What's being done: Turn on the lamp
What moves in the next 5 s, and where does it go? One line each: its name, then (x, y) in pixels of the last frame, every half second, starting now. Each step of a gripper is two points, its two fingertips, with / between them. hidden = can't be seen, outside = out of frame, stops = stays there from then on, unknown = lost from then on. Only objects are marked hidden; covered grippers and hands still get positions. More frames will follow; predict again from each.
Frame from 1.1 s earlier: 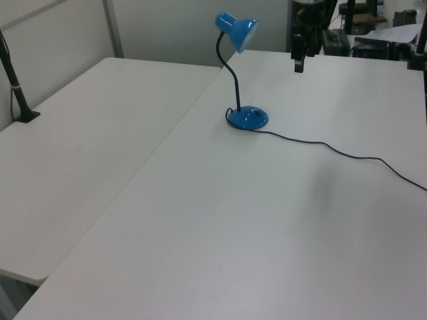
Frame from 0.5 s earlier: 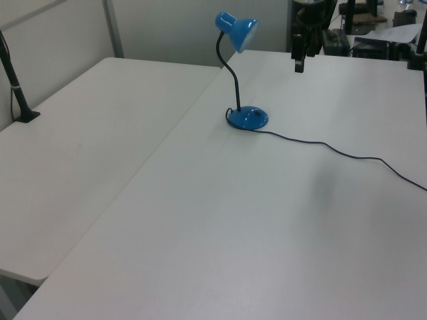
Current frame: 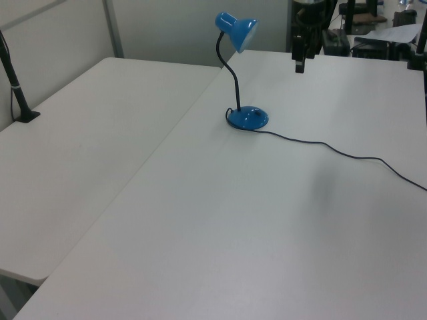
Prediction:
gripper: (310, 58)/(300, 72) (305, 69)/(305, 69) (305, 70)/(305, 70) (306, 72)/(306, 73) (294, 84)/(294, 84) (279, 94)/(279, 94) (271, 100)/(271, 101) (267, 104)/(267, 104) (261, 105)/(261, 106) (258, 110)/(258, 110) (257, 111)/(257, 111)

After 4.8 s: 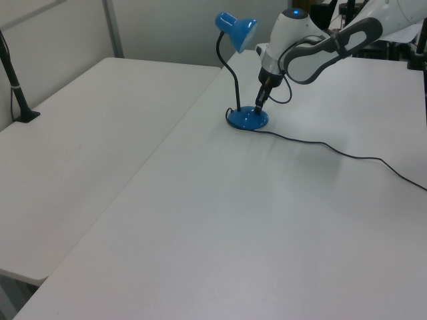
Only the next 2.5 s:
gripper: (258, 110)/(258, 110) (256, 111)/(256, 112) (255, 110)/(254, 110) (261, 104)/(261, 104) (288, 86)/(287, 86) (307, 65)/(304, 70)

